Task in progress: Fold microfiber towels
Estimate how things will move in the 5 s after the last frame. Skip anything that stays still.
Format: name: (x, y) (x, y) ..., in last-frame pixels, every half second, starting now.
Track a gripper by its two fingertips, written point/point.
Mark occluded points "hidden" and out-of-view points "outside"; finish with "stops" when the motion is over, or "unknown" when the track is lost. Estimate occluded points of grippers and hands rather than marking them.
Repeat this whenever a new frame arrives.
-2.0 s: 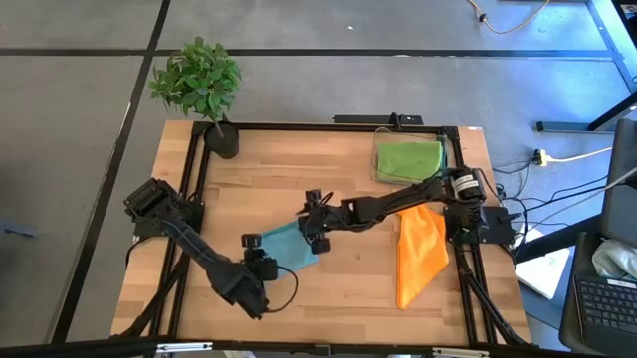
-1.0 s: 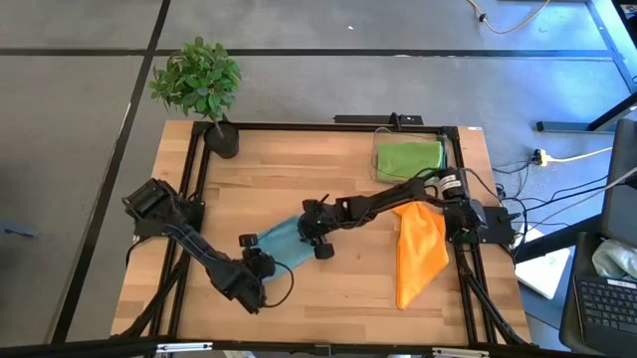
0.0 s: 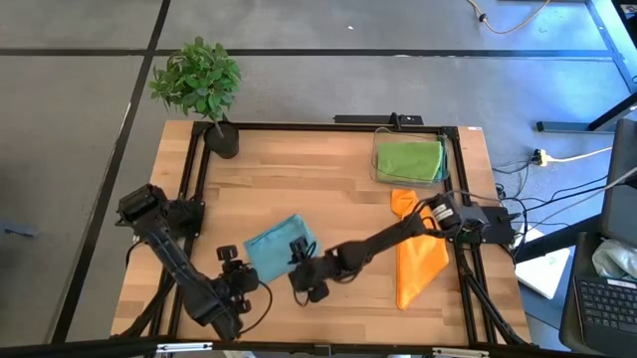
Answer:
blue microfiber towel: (282, 247) (282, 247) (282, 246) (292, 222) (324, 172) (383, 128) (403, 142) (406, 159) (403, 149) stops
robot's left gripper: (249, 264)/(250, 271) (249, 266)/(250, 272) (248, 265)/(250, 272) (250, 264)/(251, 271) (253, 268)/(254, 274) (257, 269)/(259, 276) (259, 271)/(261, 278) (261, 271)/(263, 278) (308, 227)/(309, 233) (365, 178)/(365, 185) (376, 151)/(377, 164)
robot's right gripper: (292, 275)/(287, 263) (292, 271)/(288, 258) (291, 261)/(288, 253) (296, 242)/(296, 242) (329, 168)/(329, 168) (387, 113)/(387, 113) (409, 129)/(409, 129) (406, 154)/(406, 154) (402, 141)/(402, 140) (404, 141)/(405, 141) (398, 141)/(398, 140)

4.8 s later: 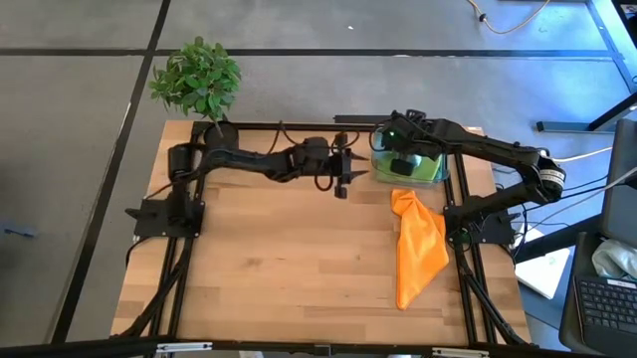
blue microfiber towel: (400, 147) (400, 147) (402, 147) (403, 150) (403, 157) (405, 160) (407, 166) (408, 167) (408, 163) (409, 158) (409, 156)
robot's left gripper: (368, 161)/(368, 171) (385, 141)/(387, 155) (388, 134)/(391, 146) (393, 143)/(393, 144) (393, 144)/(393, 144) (389, 139)/(389, 139) (394, 152)/(394, 152) (387, 159)/(387, 159) (379, 144)/(380, 147) (382, 149)/(383, 154) (381, 157)/(382, 161)
robot's right gripper: (400, 140)/(400, 140) (400, 139)/(400, 139) (407, 140)/(407, 140) (405, 146)/(407, 141) (400, 168)/(410, 157) (417, 159)/(419, 156) (435, 156)/(435, 155) (426, 173)/(427, 173) (434, 155)/(434, 155) (429, 147)/(433, 140) (430, 141)/(438, 129)

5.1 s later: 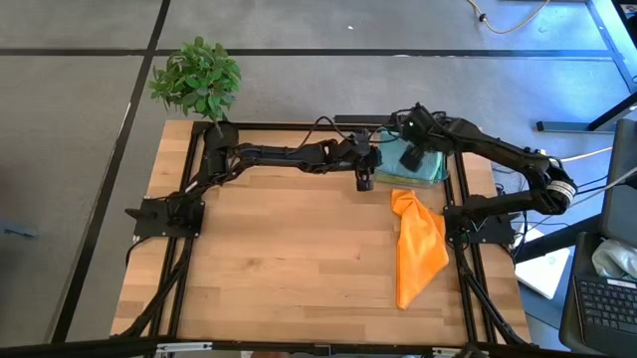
robot's left gripper: (380, 157)/(380, 162) (363, 142)/(363, 146) (341, 152)/(341, 155) (333, 176)/(333, 179) (334, 186)/(335, 189) (333, 185)/(334, 188) (329, 204)/(330, 207) (323, 231)/(323, 234) (308, 245)/(309, 248) (311, 251)/(311, 254) (316, 227)/(317, 230)
robot's right gripper: (414, 146)/(422, 135) (412, 163)/(418, 157) (407, 146)/(414, 139) (411, 191)/(418, 185) (417, 180)/(425, 175) (422, 167)/(431, 163) (413, 157)/(421, 153) (375, 195)/(379, 189) (377, 222)/(380, 215) (383, 213)/(387, 207) (388, 197)/(394, 191)

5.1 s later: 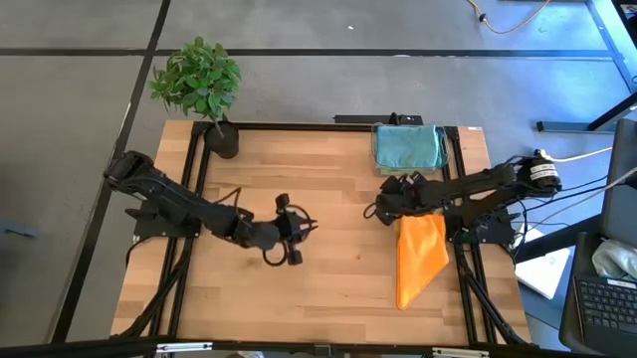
orange microfiber towel: (419, 246) (419, 246) (419, 246) (418, 248) (418, 248) (418, 248) (418, 248) (407, 247) (392, 247) (377, 248) (376, 248)
robot's left gripper: (317, 223)/(318, 227) (318, 215)/(319, 218) (319, 217)/(319, 220) (319, 217)/(319, 221) (317, 223)/(318, 226) (317, 222)/(318, 226) (317, 222)/(318, 226) (317, 222)/(318, 226) (314, 233)/(314, 236) (313, 230)/(313, 239) (295, 220)/(296, 227)
robot's right gripper: (390, 195)/(396, 189) (384, 197)/(394, 188) (389, 200)/(397, 193) (368, 208)/(368, 207) (377, 198)/(379, 195) (379, 199)/(386, 193) (384, 200)/(386, 197) (370, 202)/(371, 202) (338, 224)/(338, 224) (344, 234)/(344, 231) (316, 261)/(315, 247)

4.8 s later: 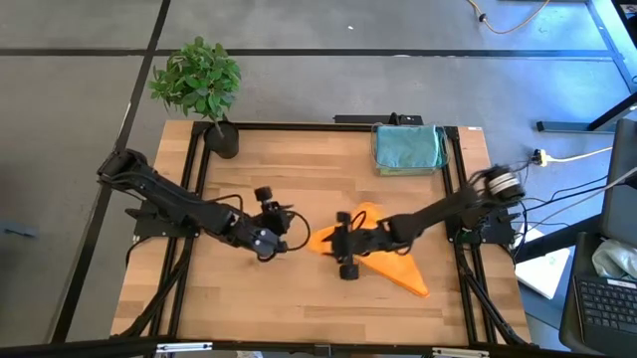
orange microfiber towel: (376, 248) (376, 248) (377, 248) (380, 247) (379, 249) (378, 253) (362, 256) (354, 257) (349, 255) stops
robot's left gripper: (294, 205)/(296, 212) (293, 220)/(294, 227) (294, 220)/(295, 227) (294, 219)/(295, 226) (295, 219)/(296, 226) (302, 236)/(302, 244) (311, 233)/(311, 244) (306, 231)/(306, 243) (302, 251)/(299, 262) (307, 237)/(307, 248) (310, 237)/(310, 247)
robot's right gripper: (323, 253)/(322, 242) (315, 253)/(314, 241) (319, 248)/(319, 246) (322, 254)/(323, 246) (320, 263)/(319, 262) (321, 253)/(321, 253) (330, 225)/(330, 225) (336, 226)/(336, 226) (339, 223)/(339, 223) stops

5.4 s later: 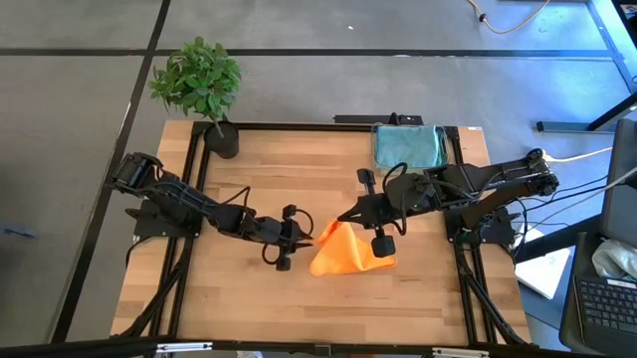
orange microfiber towel: (348, 252) (333, 222) (319, 193) (307, 176) (310, 211) (313, 239) (314, 241) (316, 243) stops
robot's left gripper: (313, 239)/(312, 245) (302, 222)/(302, 222) (280, 156)/(280, 156) (275, 191)/(275, 191) (284, 285)/(284, 285) (284, 293)/(284, 293) (287, 291)/(287, 291) (281, 298)/(281, 298) stops
robot's right gripper: (339, 220)/(339, 220) (341, 206)/(341, 206) (342, 157)/(342, 157) (349, 192)/(349, 192) (374, 272)/(374, 272) (364, 278)/(363, 273) (325, 286)/(321, 269) (333, 282)/(330, 275) (345, 284)/(345, 284) (343, 287)/(338, 278) (359, 286)/(356, 280)

